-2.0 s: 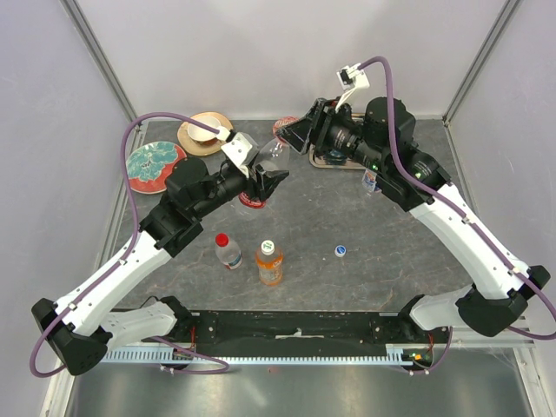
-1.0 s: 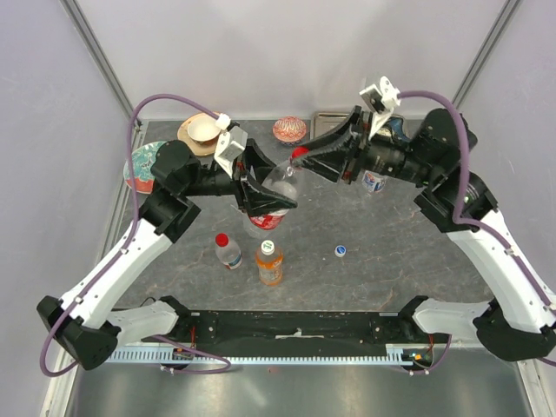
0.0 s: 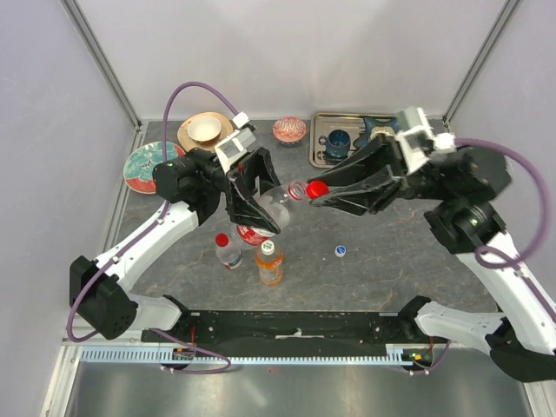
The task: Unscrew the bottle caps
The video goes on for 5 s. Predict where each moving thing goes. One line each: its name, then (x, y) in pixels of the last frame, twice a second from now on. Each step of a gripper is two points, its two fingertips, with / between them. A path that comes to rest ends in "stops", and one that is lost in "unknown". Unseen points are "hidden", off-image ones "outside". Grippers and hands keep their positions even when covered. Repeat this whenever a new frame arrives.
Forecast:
clear bottle with red label: (270, 214) (260, 199) (247, 198) (240, 201) (239, 202) (244, 197) (263, 200) (276, 205) (278, 203) (286, 195) (304, 179)
red bottle cap: (317, 189) hidden hidden hidden hidden (314, 255) stops
robot's left gripper: (296, 211)/(281, 228) (287, 185)/(282, 203) (261, 179)/(269, 197) (253, 183)/(262, 200) (253, 182)/(262, 200) (255, 182)/(264, 199) (286, 180)/(292, 196) (299, 188)/(303, 205) (298, 184)/(303, 202) (296, 179)/(304, 202) (243, 139)/(272, 156)
robot's right gripper: (312, 193)/(310, 180) (343, 168)/(350, 165) (326, 235)/(333, 234) (315, 251)/(322, 250) (309, 254)/(320, 251) (301, 212)/(320, 208) (317, 145)/(340, 138) (286, 160)/(305, 150) (294, 162)/(306, 155) (297, 164)/(304, 159) (330, 132)/(342, 131)

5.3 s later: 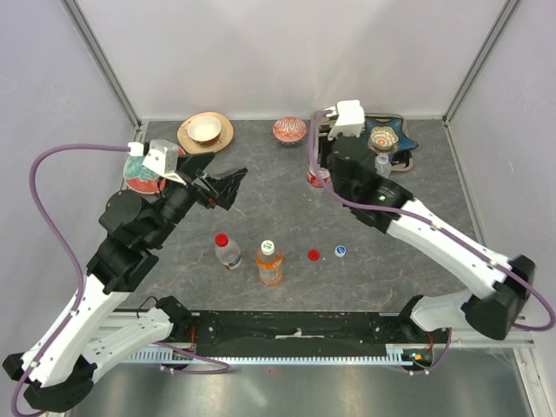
clear bottle with red label: (320, 165) (336, 168) hidden (341, 168) (341, 168) (342, 168) (343, 168) hidden (343, 168) stops
robot's left gripper: (217, 152)/(247, 166) (213, 175)/(242, 188) (214, 179)/(243, 190) (214, 179)/(243, 190) (216, 179)/(244, 191) (217, 179)/(246, 191) (218, 179)/(246, 191) (189, 176)/(223, 179) (183, 180)/(216, 183) (186, 182)/(219, 186) (188, 185)/(221, 188)
robot's right gripper: (326, 136)/(338, 135) (340, 143)/(350, 143) (344, 144)/(354, 144) (343, 143)/(354, 144) (340, 149)/(356, 150) (339, 150)/(359, 151) (337, 145)/(362, 146) (270, 205)/(294, 189) (249, 245)/(272, 225) (256, 254)/(275, 238) (262, 251)/(271, 243)

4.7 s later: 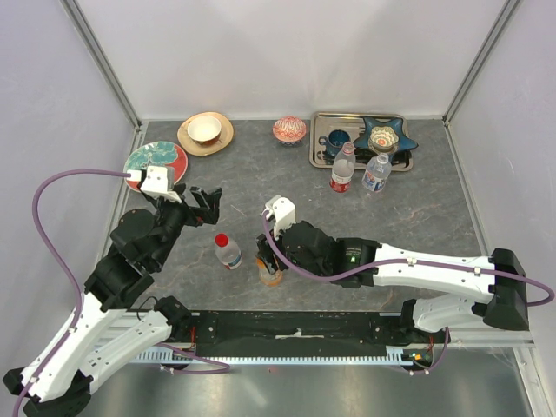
orange drink bottle: (270, 264) (270, 255) (287, 214) (280, 211) (264, 219) (258, 222) (258, 222) (261, 219) (268, 207) (267, 202) (265, 201)
white bottle cap: hidden (277, 230) (309, 191) (312, 183) (300, 184) (291, 185) (288, 184) (289, 179) (294, 168) (290, 163) (286, 163)
robot's left gripper: (188, 184)/(221, 187) (189, 185)/(222, 189) (203, 151)/(236, 155) (272, 164)/(278, 185) (283, 187)/(280, 216) (287, 199)/(283, 228) (288, 205)/(285, 227) (287, 204)/(286, 225) (289, 184)/(301, 205) (278, 174)/(295, 193) (277, 175)/(295, 194)
robot's right gripper: (258, 253)/(274, 240) (267, 246)/(275, 240) (302, 187)/(313, 185) (301, 189)/(310, 186) (289, 189)/(295, 184) (282, 189)/(288, 184) (279, 189)/(285, 184) (276, 190)/(289, 180) (299, 142)/(320, 138) (288, 151)/(308, 149) (283, 155)/(300, 153)

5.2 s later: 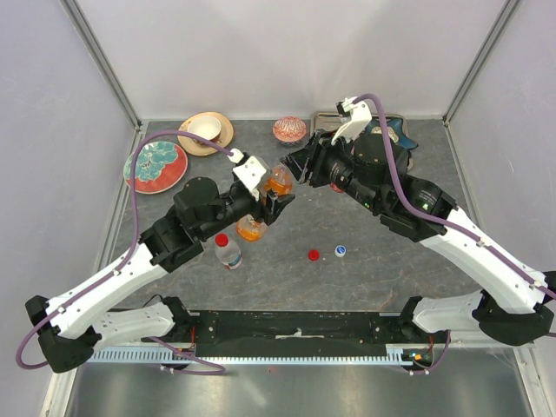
orange drink bottle: (265, 202) (266, 206) (268, 230) (267, 255) (269, 248) (271, 237) (265, 205) (259, 199) (259, 199) (267, 209) (271, 231)
white bottle cap: (286, 163) (289, 168) (295, 198) (300, 232) (300, 223) (301, 207) (284, 166) (276, 158) (275, 158) (280, 168) (288, 197)
robot's left gripper: (277, 175)/(295, 195) (278, 179)/(294, 200) (301, 219)/(296, 246) (301, 249)/(283, 272) (298, 251)/(280, 274) (300, 224)/(293, 250) (276, 177)/(290, 198) (271, 175)/(287, 193) (271, 174)/(287, 193) (274, 178)/(289, 198) (303, 229)/(291, 255)
robot's right gripper: (284, 156)/(296, 155) (287, 161)/(290, 161) (296, 202)/(298, 195) (298, 236)/(297, 226) (298, 245)/(293, 225) (300, 214)/(308, 178) (289, 158)/(314, 146) (275, 152)/(297, 145) (270, 154)/(283, 150) (271, 160)/(278, 156) (292, 213)/(292, 200)

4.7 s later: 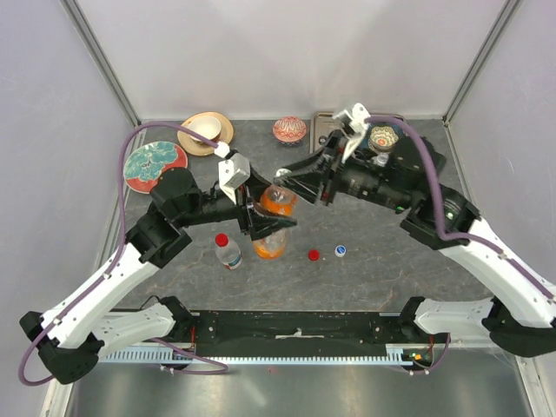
orange drink bottle: (275, 218) (268, 243) (265, 255) (264, 253) (279, 219) (276, 203) (274, 201) (273, 203) (275, 214) (268, 241) (262, 251)
white bottle cap: (283, 177) (293, 215) (299, 232) (294, 231) (305, 185) (297, 163) (294, 160) (295, 163) (301, 176) (297, 215) (293, 233)
robot's left gripper: (292, 197)/(297, 221) (301, 240)/(283, 264) (298, 252)/(278, 273) (295, 249)/(274, 272) (305, 198)/(309, 222) (286, 173)/(304, 192) (283, 171)/(301, 190) (282, 173)/(301, 191) (294, 189)/(306, 214) (300, 232)/(285, 257) (295, 248)/(274, 270)
robot's right gripper: (276, 178)/(281, 170) (295, 229)/(292, 215) (301, 243)/(297, 228) (316, 260)/(308, 225) (318, 172)/(339, 147) (289, 153)/(317, 147) (290, 151)/(310, 148) (291, 155)/(300, 153) (296, 177)/(302, 170) (293, 221)/(292, 207) (295, 243)/(289, 228)

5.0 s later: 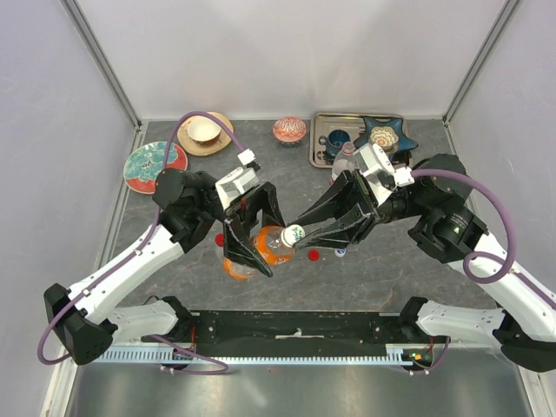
orange drink bottle: (261, 252) (264, 249) (268, 242) (270, 241) (272, 236) (271, 222) (270, 215) (270, 215) (270, 215) (269, 215) (274, 227)
white bottle cap: (293, 235) (295, 229) (300, 217) (300, 214) (303, 207) (298, 187) (295, 177) (295, 177) (294, 176) (294, 175) (298, 191)
robot's left gripper: (295, 248)/(273, 270) (297, 244)/(278, 266) (299, 234)/(286, 257) (300, 231)/(288, 254) (301, 225)/(291, 249) (295, 194)/(298, 218) (293, 192)/(298, 215) (293, 193)/(298, 216) (293, 193)/(298, 216) (293, 193)/(298, 216) (301, 207)/(298, 231)
robot's right gripper: (295, 243)/(289, 229) (294, 235)/(291, 221) (295, 237)/(291, 207) (295, 229)/(294, 195) (309, 174)/(325, 151) (291, 164)/(311, 152) (289, 167)/(307, 156) (286, 172)/(303, 163) (286, 173)/(301, 165) (289, 174)/(296, 170) (290, 186)/(296, 178)

